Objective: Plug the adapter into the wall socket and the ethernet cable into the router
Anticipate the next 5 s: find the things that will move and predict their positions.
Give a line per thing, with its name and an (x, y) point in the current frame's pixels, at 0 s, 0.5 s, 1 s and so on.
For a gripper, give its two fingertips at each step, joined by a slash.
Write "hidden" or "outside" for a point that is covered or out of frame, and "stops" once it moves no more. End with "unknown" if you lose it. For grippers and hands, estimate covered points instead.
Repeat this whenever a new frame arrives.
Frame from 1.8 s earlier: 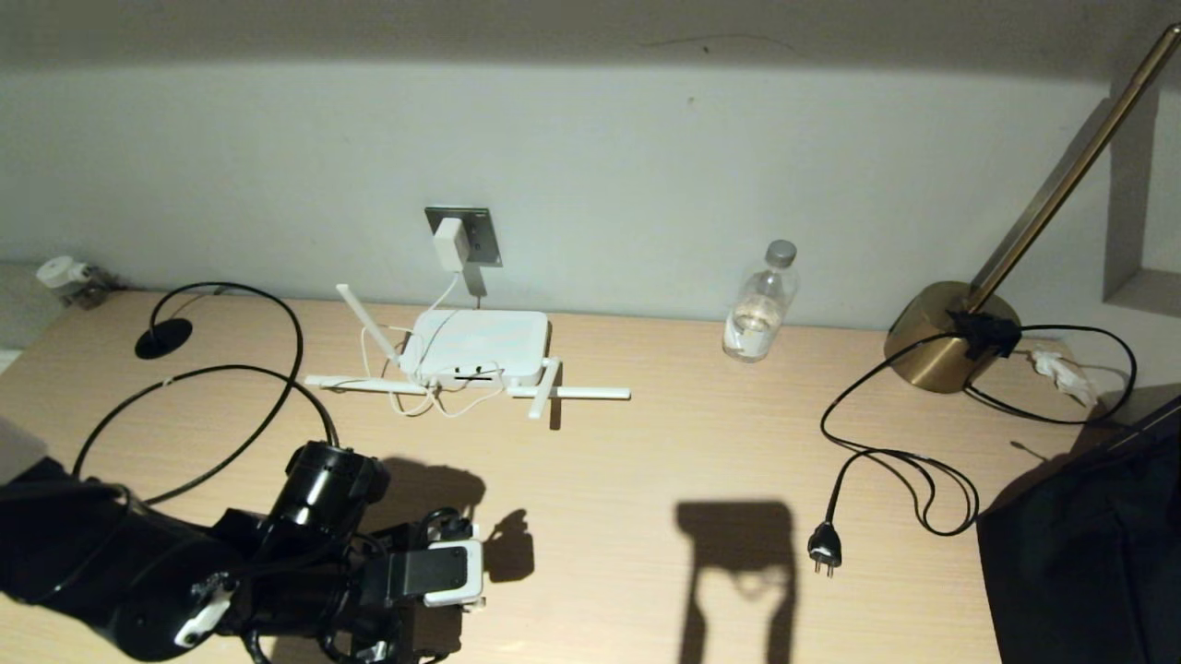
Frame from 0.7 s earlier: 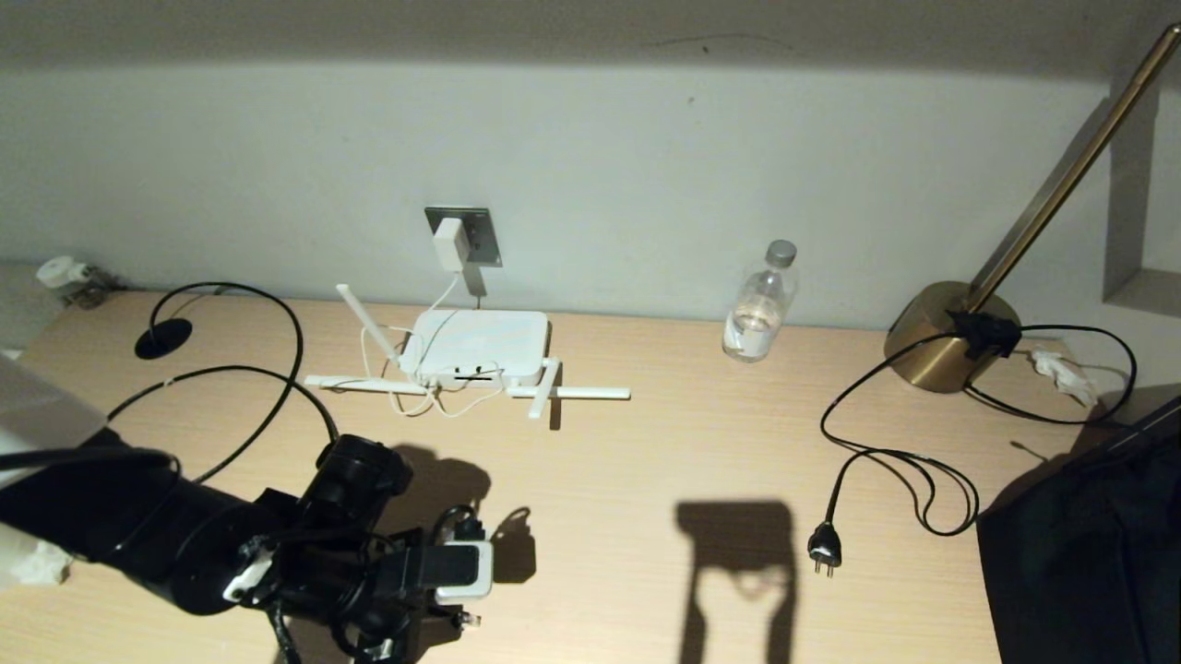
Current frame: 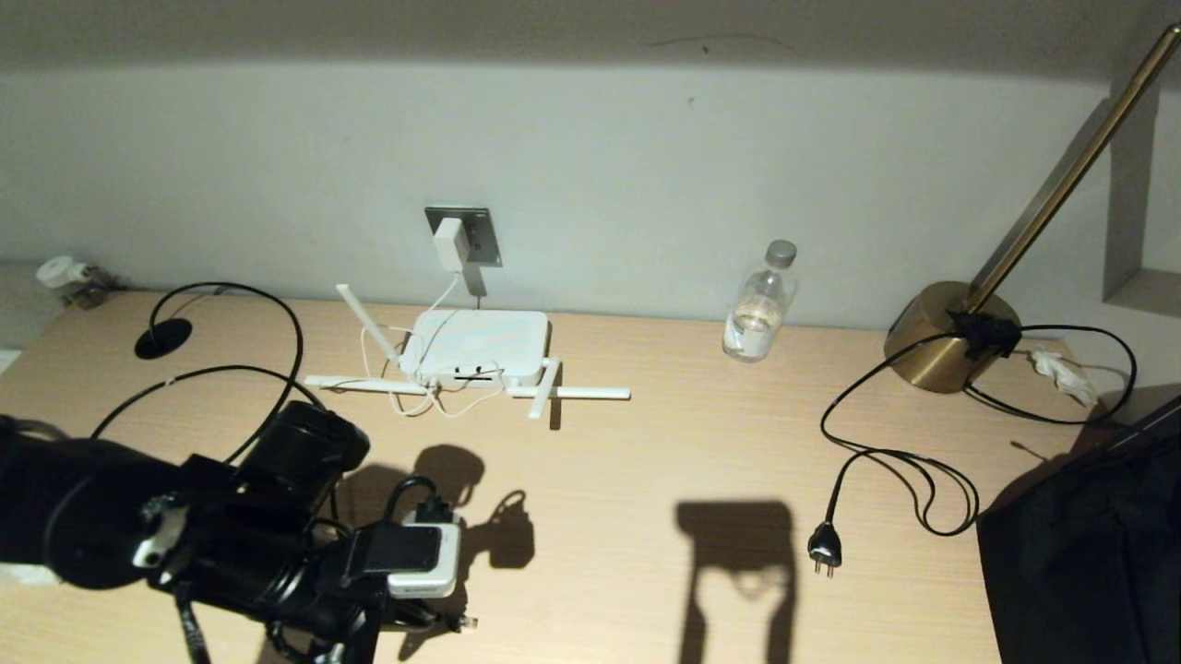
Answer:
robot's left gripper: (424, 610)/(423, 613) (389, 614)/(384, 632) (431, 564)/(400, 641) (443, 565)/(402, 661) (452, 571)/outside (453, 572)/outside (457, 558)/(423, 659) (452, 561)/(421, 662) (445, 579)/(423, 655) (432, 621)/(431, 625) (426, 627)/(425, 631)

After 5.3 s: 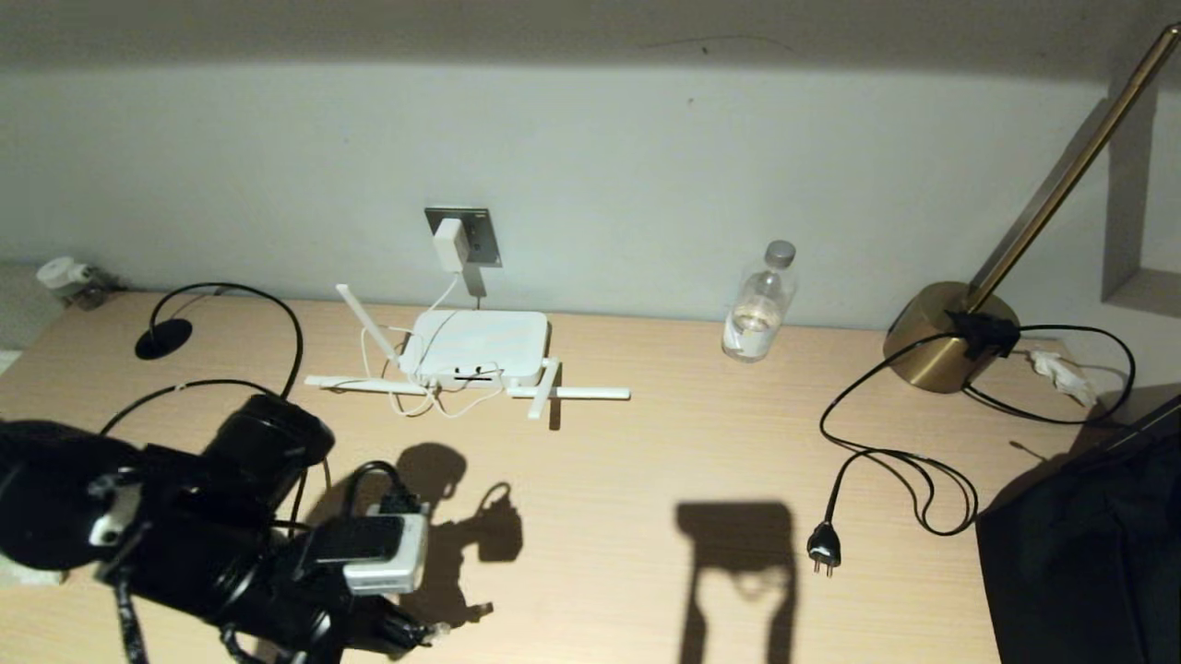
black ethernet cable: (231, 433) (218, 448) (207, 461) (208, 454) (213, 417) (212, 404) (210, 402) (217, 399) (221, 397) stops
robot's left gripper: (409, 624)/(408, 628) outside outside (209, 662)/outside (311, 484)/(310, 488) (356, 429)/(356, 432) (383, 433)/(383, 436) (412, 422)/(412, 425) (431, 424)/(430, 428) (433, 417)/(433, 421) (442, 402)/(442, 406)
robot's right gripper: outside outside outside outside outside (1102, 354)/(1104, 353) (773, 404)/(774, 405) (679, 449)/(681, 449) (571, 425)/(573, 426) (537, 431)/(540, 431) (463, 418)/(531, 437)

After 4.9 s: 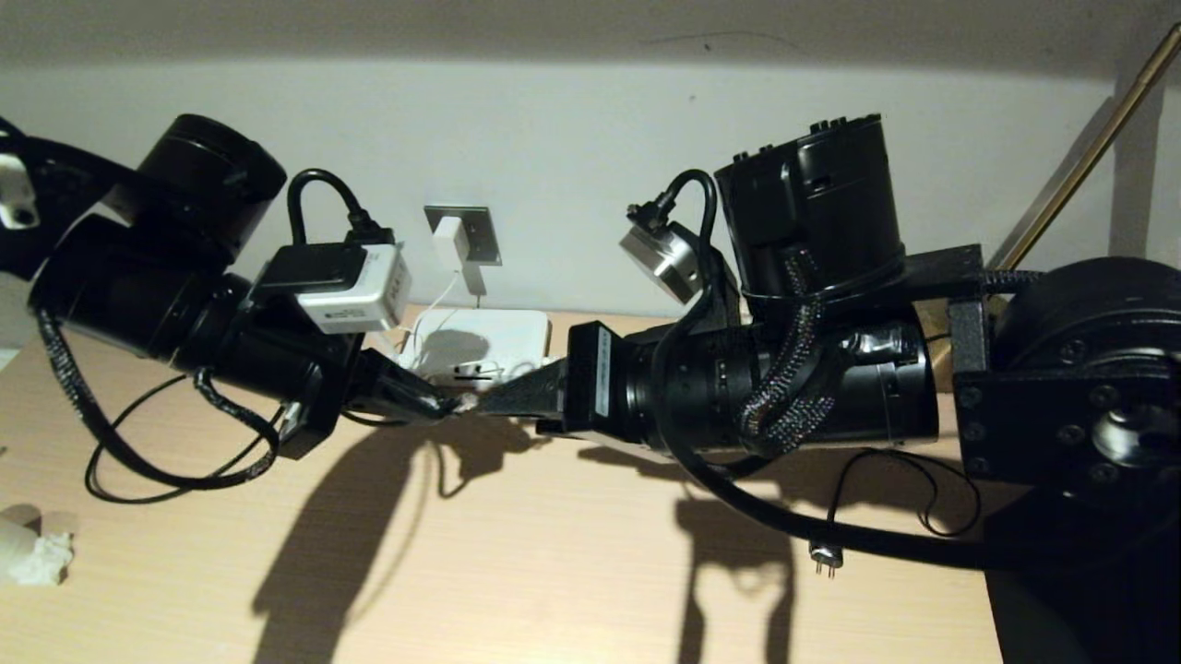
robot's left gripper: (443, 402)/(442, 406) (447, 404)/(446, 409) (446, 408)/(445, 413) (440, 411)/(439, 416) (426, 427)/(425, 433) (428, 415)/(427, 420) (434, 406)/(434, 411) (436, 408)/(435, 413) (438, 418)/(438, 424) (444, 421)/(443, 426) (448, 416)/(447, 421)
robot's right gripper: (469, 420)/(531, 437) (432, 404)/(529, 434) (397, 396)/(512, 432) (376, 366)/(495, 418) (374, 369)/(496, 422) (352, 386)/(485, 435) (336, 410)/(475, 451) (331, 416)/(470, 454) (332, 421)/(469, 458) (380, 436)/(441, 452) (409, 450)/(419, 452)

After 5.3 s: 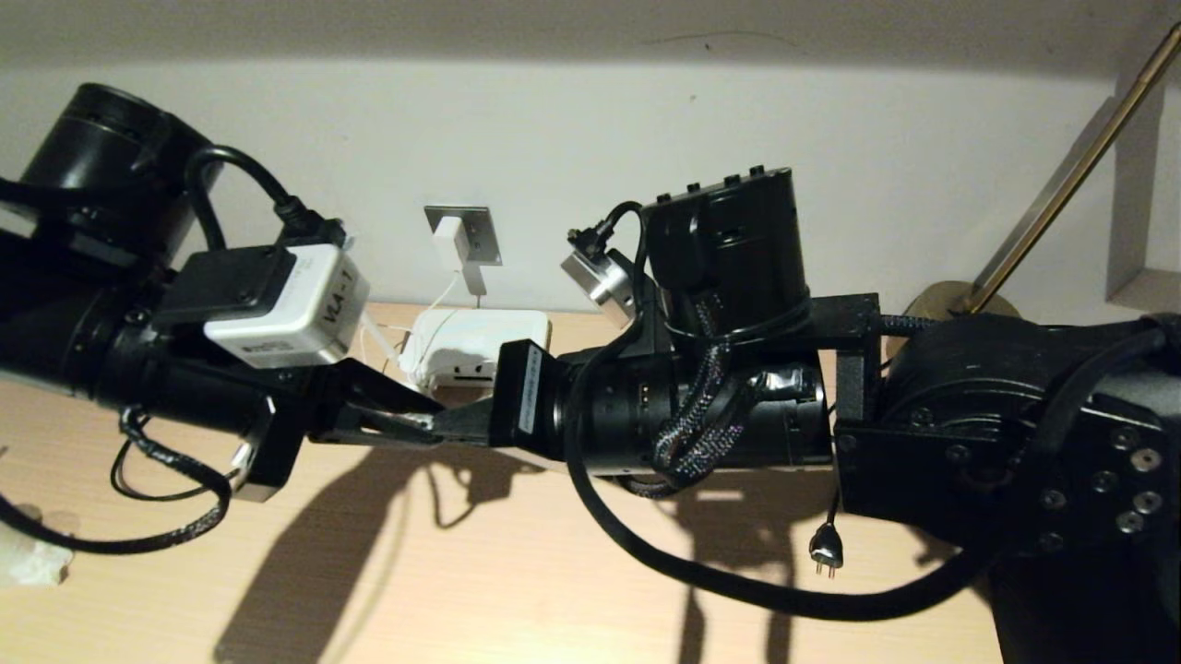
black ethernet cable: (244, 397) (245, 397) (262, 398) (255, 376) (246, 368) (232, 356) (210, 337) (195, 349) (184, 363) (184, 380) (185, 388)
robot's left gripper: (447, 416)/(444, 431) (450, 378)/(435, 475) (401, 315)/(384, 464) (307, 270)/(326, 470) (213, 96)/(315, 335) (145, 84)/(274, 375) outside/(40, 450) outside outside outside outside
robot's right gripper: (405, 449)/(415, 451) (409, 447)/(419, 449) (438, 469)/(448, 472) (374, 345)/(384, 360) (299, 313)/(306, 331) (237, 272)/(245, 295) (201, 184)/(211, 218) (117, 165)/(131, 210) outside outside outside

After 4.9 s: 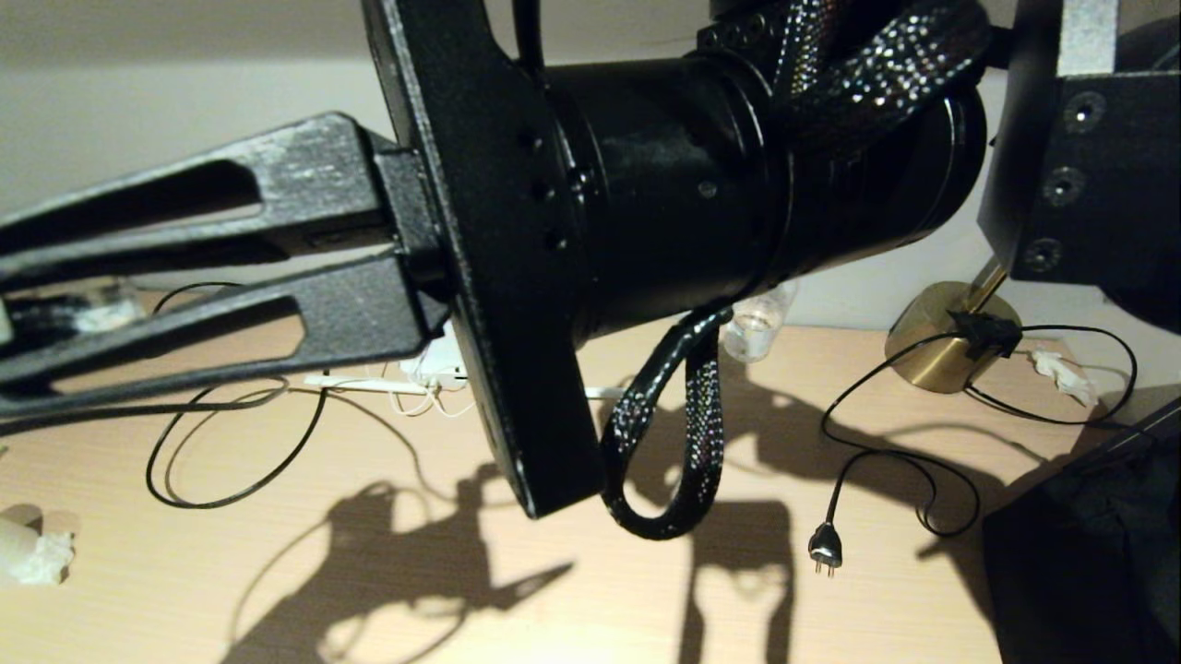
black ethernet cable: (184, 387) (188, 391) (188, 391) (190, 392) (191, 393) (192, 395) (192, 407) (199, 425) (209, 438) (219, 433) (223, 428)
robot's left gripper: outside outside outside outside outside outside outside outside outside outside (31, 365)/(35, 378)
robot's right gripper: outside outside outside outside outside outside outside outside outside outside outside/(634, 346)

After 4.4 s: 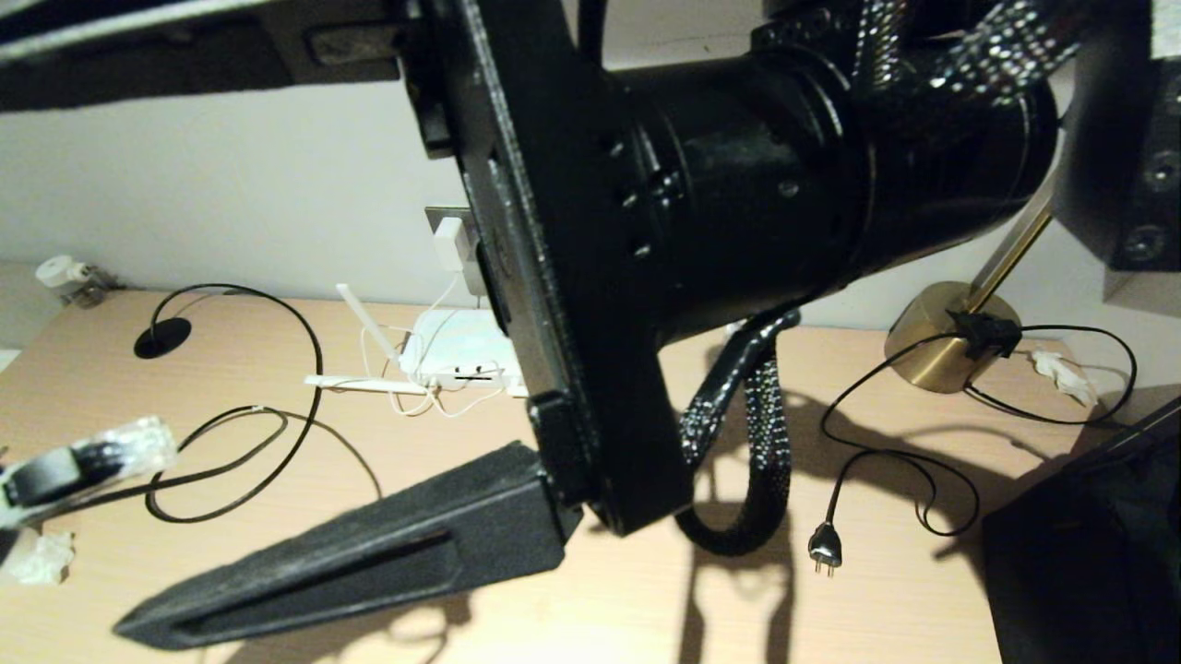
black ethernet cable: (218, 433) (222, 429) (226, 424) (229, 420) (227, 417) (226, 414) (231, 412) (243, 411) (254, 410) stops
robot's left gripper: outside (6, 362)/(11, 378) (147, 324)/(153, 331) (241, 315)/(248, 319) (253, 315)/(261, 319) (214, 299)/(223, 302) (229, 320)/(238, 323) (276, 381)/(284, 381) (373, 360)/(380, 360) (384, 376)/(391, 376) (376, 378)/(382, 378)
robot's right gripper: outside outside/(553, 365) outside/(888, 358) outside/(1176, 527) outside outside outside outside outside outside outside

